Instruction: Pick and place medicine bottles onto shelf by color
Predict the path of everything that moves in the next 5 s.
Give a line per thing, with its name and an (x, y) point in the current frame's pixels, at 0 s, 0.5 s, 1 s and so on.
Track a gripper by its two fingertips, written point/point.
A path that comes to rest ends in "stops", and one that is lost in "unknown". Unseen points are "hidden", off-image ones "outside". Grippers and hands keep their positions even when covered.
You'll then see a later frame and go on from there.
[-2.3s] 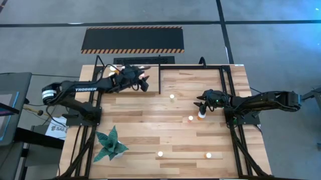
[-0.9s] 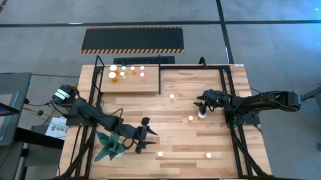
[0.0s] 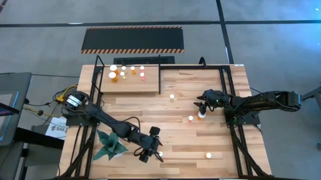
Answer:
small orange medicine bottle: (160, 154) (160, 154) (160, 154) (160, 154) (160, 154) (158, 144) (150, 121) (143, 98) (137, 83) (133, 78) (132, 77)
robot's left gripper: (162, 146)/(159, 153) (164, 149)/(161, 158) (164, 148)/(161, 157) (164, 150)/(161, 158) (163, 152)/(162, 156) (163, 151)/(162, 155) (161, 131)/(160, 135) (150, 97)/(150, 101) (136, 79)/(138, 81) (131, 76)/(134, 77) (133, 77)/(136, 78)

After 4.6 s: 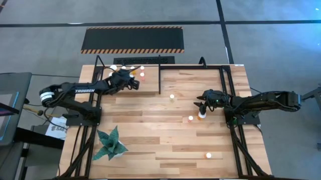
robot's left gripper: (131, 76)/(134, 77) (132, 77)/(135, 77) (131, 75)/(134, 76) (131, 74)/(134, 75) (133, 75)/(136, 75) (132, 75)/(135, 76) (132, 75)/(135, 76) (131, 73)/(136, 74) (132, 69)/(137, 71) (142, 80)/(144, 85) (144, 84)/(146, 90)

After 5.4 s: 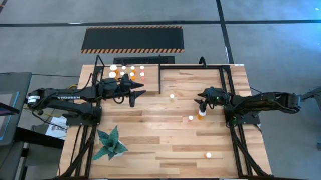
robot's right gripper: (194, 100)/(197, 95) (191, 92)/(194, 87) (191, 83)/(193, 79) (187, 90)/(191, 87) (199, 103)/(206, 102) (199, 109)/(205, 107) (199, 114)/(205, 110) stops

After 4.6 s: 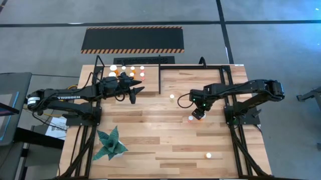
large orange medicine bottle: (201, 116) (202, 116) (205, 115) (207, 114) stops
robot's right gripper: (198, 116)/(202, 111) (200, 116)/(205, 111) (200, 117)/(204, 111) (194, 116)/(198, 110) (195, 116)/(198, 111) (201, 120)/(204, 111) (199, 122)/(204, 113) (205, 119)/(206, 108) (206, 118)/(207, 107) (205, 117)/(207, 106) (203, 116)/(206, 106)

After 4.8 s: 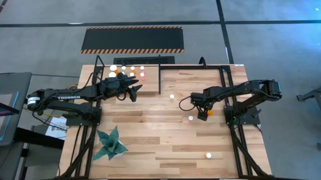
large orange medicine bottle: (207, 112) (208, 112) (207, 112) (207, 112) (205, 111) (187, 99) (166, 97) (150, 107) (140, 113) (137, 117) (137, 118)
robot's left gripper: (139, 81)/(142, 85) (138, 82)/(141, 86) (138, 82)/(141, 86) (138, 82)/(141, 86) (138, 82)/(141, 86) (138, 82)/(141, 86) (138, 82)/(141, 87) (138, 84)/(141, 88) (139, 86)/(142, 91) stops
robot's right gripper: (202, 116)/(206, 106) (200, 116)/(203, 106) (203, 117)/(206, 107) (202, 115)/(205, 108) (202, 114)/(204, 109) (185, 105)/(187, 99) (164, 96)/(166, 90) (148, 109)/(149, 103) (137, 119)/(137, 113) stops

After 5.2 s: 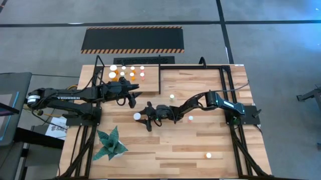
robot's left gripper: (139, 87)/(142, 92) (139, 88)/(142, 92) (139, 88)/(142, 93) (140, 90)/(142, 95) (141, 98)/(142, 103) (142, 101)/(143, 106) (147, 112)/(147, 118) (145, 114)/(145, 121) (142, 114)/(142, 122) (142, 114)/(141, 122) (140, 113)/(140, 122)
robot's right gripper: (136, 121)/(137, 114) (137, 122)/(137, 115) (138, 125)/(138, 116) (157, 120)/(156, 109) (173, 115)/(173, 105) (185, 106)/(185, 96) (186, 103)/(187, 94) (186, 106)/(188, 99) stops

